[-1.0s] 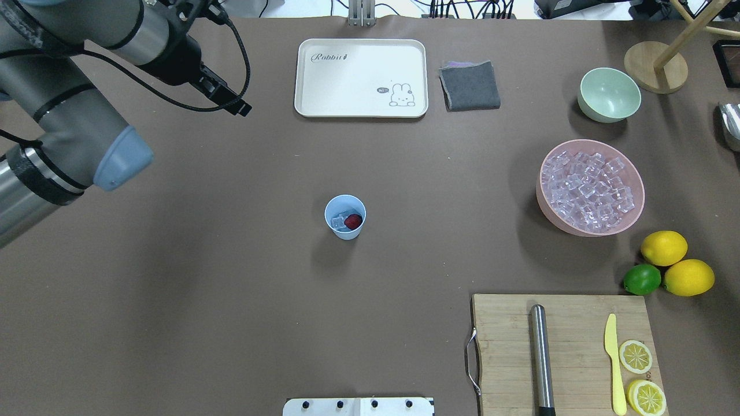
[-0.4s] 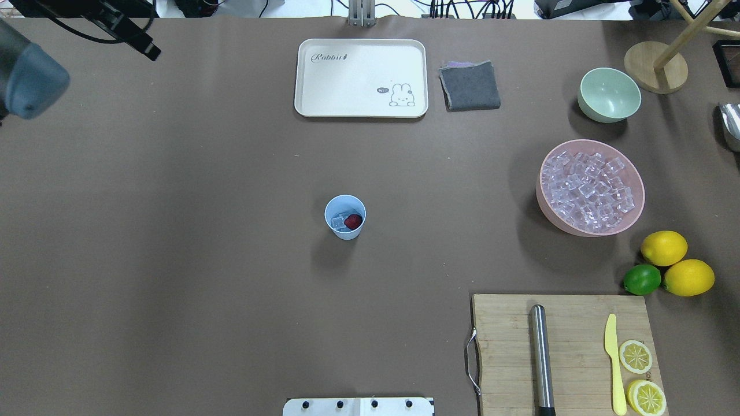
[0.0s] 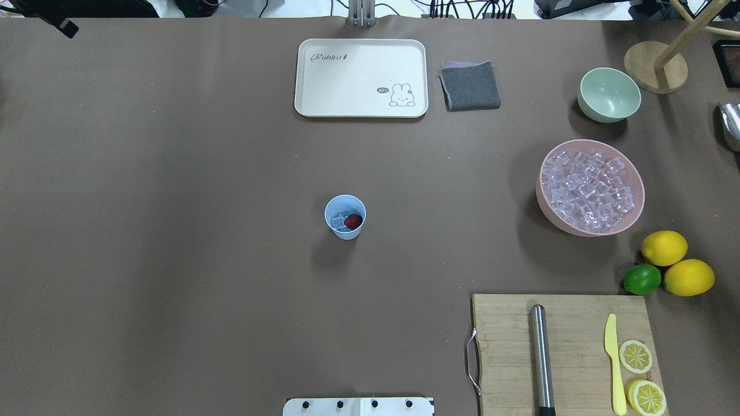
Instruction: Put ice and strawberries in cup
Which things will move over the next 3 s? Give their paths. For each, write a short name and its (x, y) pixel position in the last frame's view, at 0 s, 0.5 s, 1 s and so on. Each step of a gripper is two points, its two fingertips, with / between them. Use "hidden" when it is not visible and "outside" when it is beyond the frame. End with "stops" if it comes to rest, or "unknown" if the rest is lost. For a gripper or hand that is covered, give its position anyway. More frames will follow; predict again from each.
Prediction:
robot's left gripper: (34, 10)/(74, 34) outside outside outside outside outside outside
robot's right gripper: outside outside outside outside outside (739, 117)/outside outside

